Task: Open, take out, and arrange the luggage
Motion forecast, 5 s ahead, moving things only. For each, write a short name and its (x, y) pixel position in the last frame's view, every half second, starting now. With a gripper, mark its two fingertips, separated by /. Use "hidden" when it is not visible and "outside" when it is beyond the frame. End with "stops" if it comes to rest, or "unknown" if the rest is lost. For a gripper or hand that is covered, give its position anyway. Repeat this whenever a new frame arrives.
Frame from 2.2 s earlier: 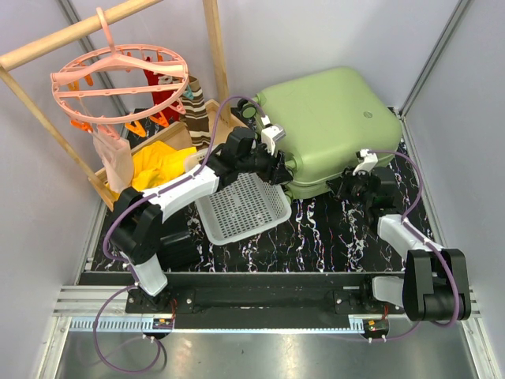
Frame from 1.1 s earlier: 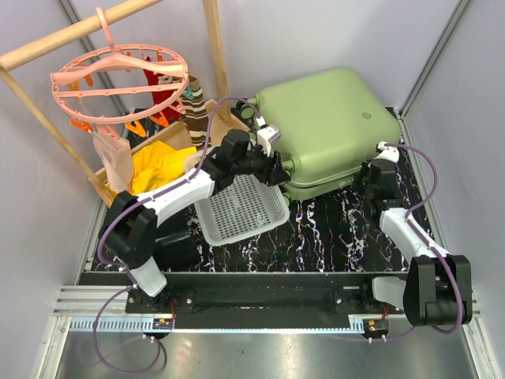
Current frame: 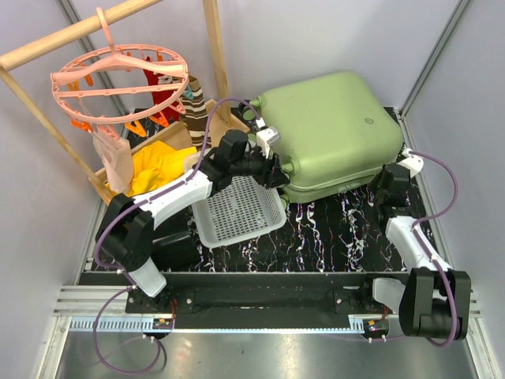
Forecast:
robot's left gripper: (282, 172)/(289, 179) (283, 173)/(290, 179) (281, 172)/(288, 179) (280, 172)/(287, 179) (277, 171)/(284, 178) (274, 172)/(281, 179) (279, 164)/(286, 171) (278, 159)/(285, 166) stops
robot's right gripper: (382, 178)/(382, 178) (402, 187)/(402, 187) (389, 108)/(415, 121) (382, 111)/(405, 116) (377, 116)/(391, 119) (383, 130)/(398, 134) (371, 159)/(385, 168) (378, 179)/(388, 187) (374, 171)/(384, 176) (367, 170)/(376, 174) (366, 169)/(371, 170)

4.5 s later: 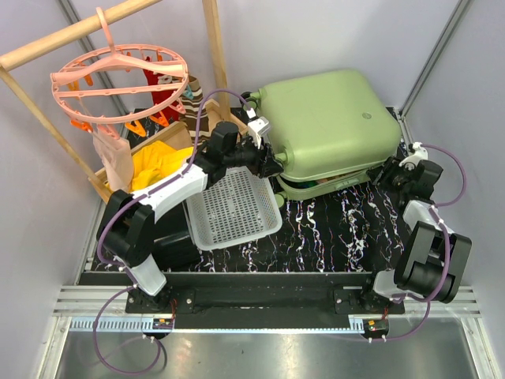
robot's right gripper: (367, 170)/(376, 173) (366, 169)/(371, 170) (369, 169)/(369, 169) (374, 169)/(374, 169) (389, 166)/(389, 166) (368, 170)/(380, 178) (370, 178)/(382, 183) (365, 176)/(375, 178) (365, 172)/(373, 172) (368, 172)/(368, 172) (380, 169)/(380, 169)

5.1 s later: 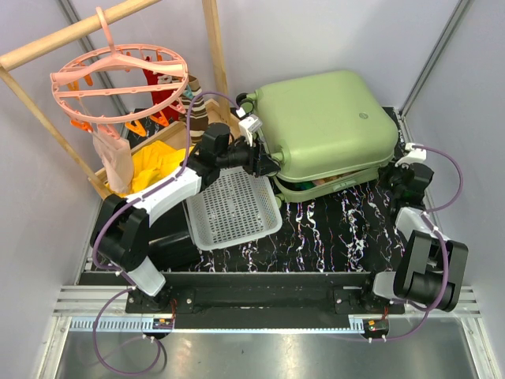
green hard-shell suitcase: (323, 134) (321, 131) (324, 133) (329, 139) (331, 142) (331, 140) (328, 135) stops
robot's left gripper: (271, 160)/(279, 165) (271, 161)/(278, 166) (276, 169)/(284, 174) (277, 175)/(284, 182) (273, 171)/(280, 177) (268, 162)/(275, 168) (263, 154)/(270, 158) (246, 146)/(259, 151) (233, 129)/(255, 133) (256, 126)/(276, 126) (271, 125)/(288, 125)
robot's right gripper: (382, 168)/(382, 168) (387, 159)/(387, 159) (393, 165)/(393, 165) (400, 181)/(400, 181) (401, 184)/(401, 184) (403, 177)/(403, 177) (400, 170)/(400, 170) (422, 163)/(449, 180) (407, 108)/(432, 118) (376, 117)/(392, 124) (378, 126)/(391, 130)

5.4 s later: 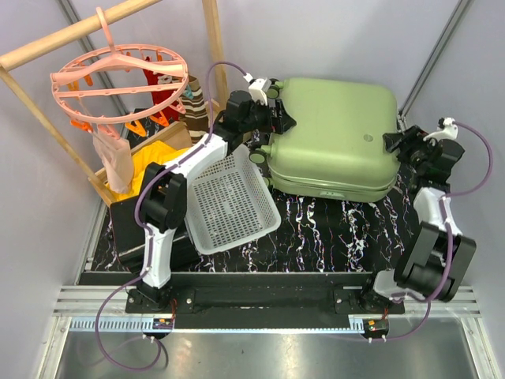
robot's left gripper: (278, 120)/(297, 124) (289, 112)/(307, 121) (302, 127)/(322, 144) (271, 169)/(292, 179) (279, 171)/(297, 176) (273, 153)/(291, 157) (267, 155)/(286, 160) (276, 171)/(296, 170) (284, 174)/(300, 172) (288, 176)/(302, 174) (290, 189)/(305, 187)
robot's right gripper: (383, 137)/(397, 144) (381, 156)/(395, 165) (360, 160)/(373, 165) (357, 159)/(374, 166) (377, 165)/(396, 177) (363, 162)/(376, 169) (349, 165)/(362, 170) (348, 194)/(363, 198) (334, 200)/(350, 201) (336, 203)/(341, 203) (343, 203)/(343, 203)

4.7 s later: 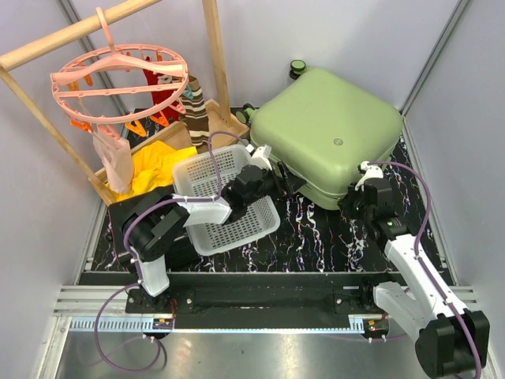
robot's left gripper: (290, 182)/(305, 180) (290, 190)/(305, 188) (290, 192)/(307, 188) (292, 190)/(307, 184) (293, 185)/(305, 180) (292, 177)/(307, 171) (296, 182)/(311, 176) (300, 181)/(312, 175) (299, 180)/(309, 174) (296, 179)/(305, 173) (288, 174)/(296, 168)
robot's right gripper: (340, 203)/(340, 203) (348, 203)/(348, 203) (348, 203)/(348, 203) (351, 203)/(351, 203) (362, 199)/(362, 199) (362, 198)/(362, 198) (362, 197)/(362, 197) (361, 198)/(361, 198) (363, 198)/(363, 198) (372, 196)/(372, 196) (383, 187)/(383, 187)

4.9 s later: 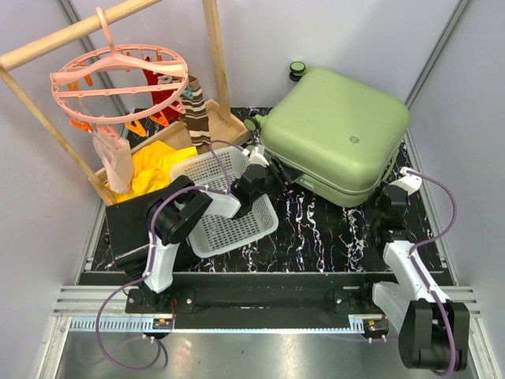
green hard-shell suitcase: (335, 135) (336, 133) (337, 135) (337, 135) (338, 135) (338, 135) (339, 136) (339, 137) (339, 137) (344, 136) (345, 137)
robot's left gripper: (292, 177)/(301, 171) (289, 168)/(289, 168) (288, 167)/(288, 167) (284, 165)/(284, 165) (264, 148)/(264, 148) (258, 140)/(271, 136) (264, 135)/(276, 122) (264, 134)/(272, 116) (265, 128)/(270, 111) (267, 113)/(267, 113) (259, 127)/(259, 127)
robot's right gripper: (381, 189)/(381, 189) (387, 180)/(387, 180) (386, 184)/(386, 184) (383, 190)/(383, 190) (389, 180)/(389, 180) (390, 180)/(390, 180) (390, 181)/(390, 181) stops

